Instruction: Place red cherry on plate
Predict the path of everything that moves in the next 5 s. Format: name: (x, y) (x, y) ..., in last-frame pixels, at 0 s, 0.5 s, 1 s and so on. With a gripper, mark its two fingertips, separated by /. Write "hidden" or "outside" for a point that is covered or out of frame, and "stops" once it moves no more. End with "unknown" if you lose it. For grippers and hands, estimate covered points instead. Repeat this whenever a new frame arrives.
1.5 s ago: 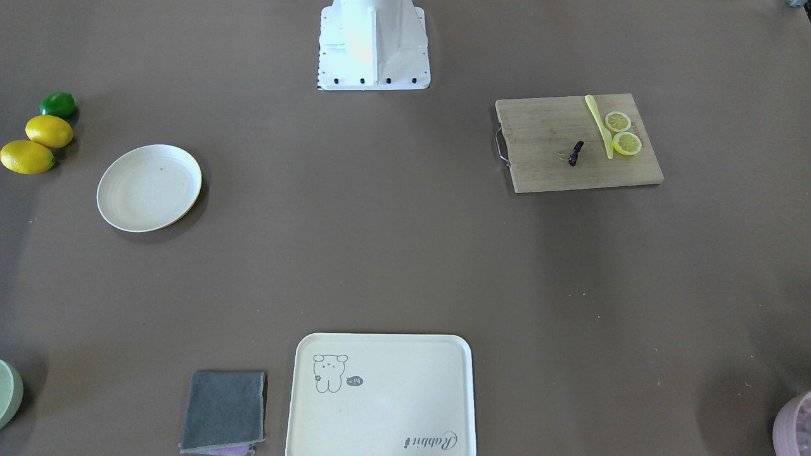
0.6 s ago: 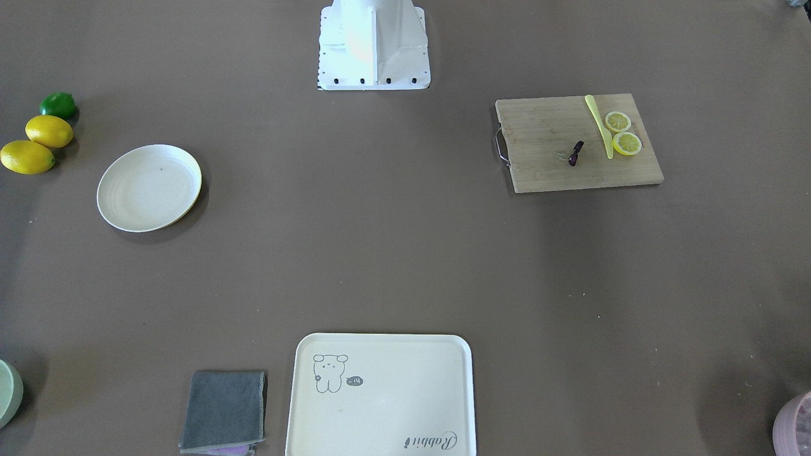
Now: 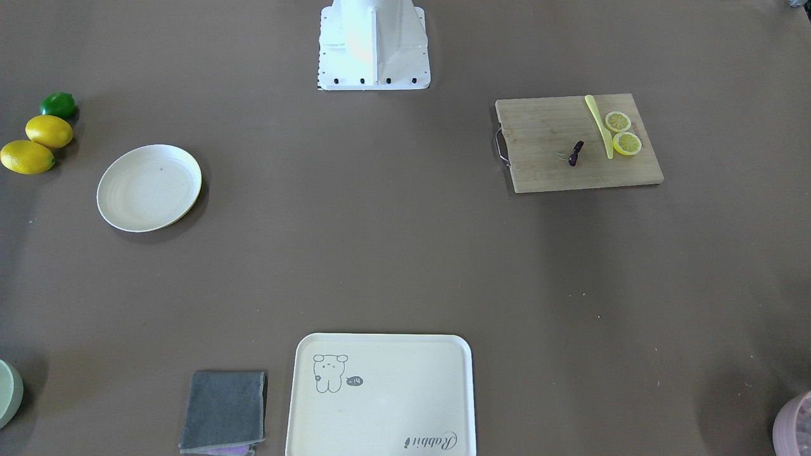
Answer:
robot's right gripper: outside outside outside outside (18, 212)/outside (59, 202)/(15, 209) (115, 196)/(72, 205) (126, 195)/(85, 205) (123, 196)/(86, 204) (118, 200)/(88, 206) (108, 203)/(105, 204)

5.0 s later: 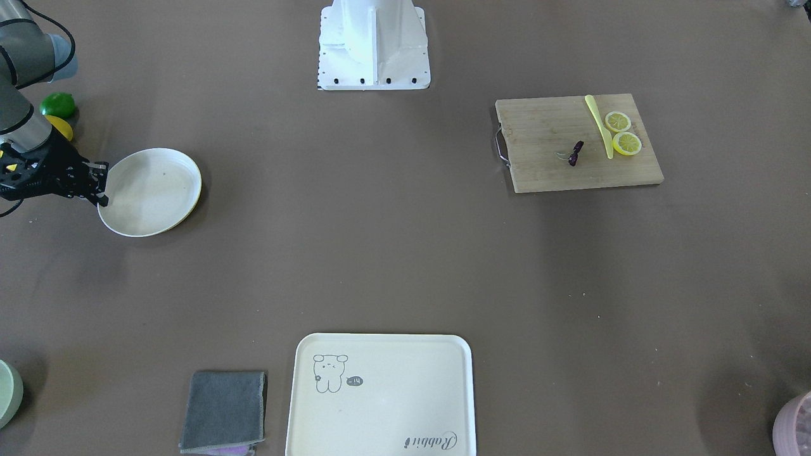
round white plate: (150, 193) (182, 189) (213, 186) (287, 188) (365, 195) (387, 200) (385, 218) (383, 227) stops
robot's left gripper: outside outside outside outside (788, 224)/(744, 214) (689, 189)/(647, 174) (653, 180)/(612, 162) (627, 176)/(586, 157) (624, 161)/(585, 144) (615, 150)/(579, 136) (597, 148)/(567, 135)
robot's right gripper: (108, 204)/(105, 204) (107, 191)/(105, 191) (131, 193)/(129, 194) (240, 209)/(238, 210) (330, 200)/(328, 201) (345, 212)/(343, 213) (336, 229)/(334, 230) (340, 230)/(336, 231) (350, 227)/(315, 233) (297, 245)/(253, 250) (247, 258)/(201, 263)

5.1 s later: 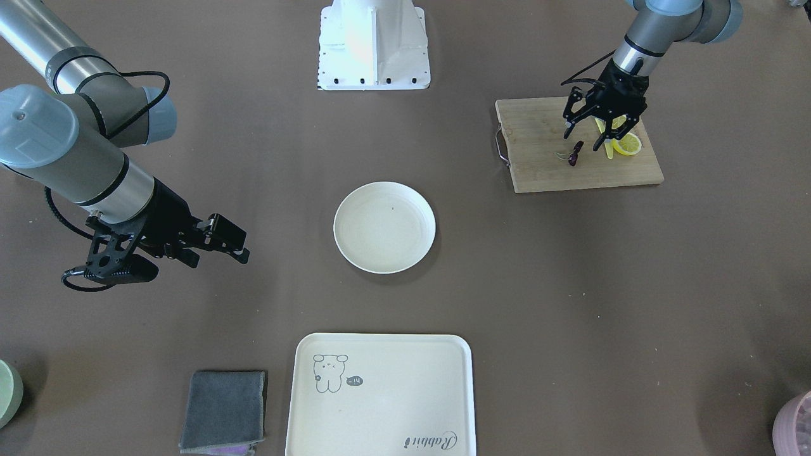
dark red cherry pair: (575, 153) (576, 155) (577, 156) (578, 157) (517, 180) (453, 204) (400, 225) (398, 230) stops
robot's left gripper: (595, 149)/(567, 137) (590, 153)/(567, 143) (582, 153)/(573, 149) (581, 152)/(577, 151) (565, 165)/(561, 163) (466, 198)/(462, 197) (403, 219)/(398, 218) (401, 225)/(392, 221) (457, 255)/(413, 242) (705, 327)/(641, 315) outside/(782, 316)
robot's right gripper: (246, 259)/(200, 263) (244, 260)/(198, 264) (244, 260)/(198, 264) (242, 256)/(195, 259) (238, 240)/(190, 242) (234, 242)/(185, 244) (225, 248)/(177, 249) (217, 252)/(168, 253) (208, 256)/(159, 255) (131, 269)/(76, 268) (47, 267)/outside

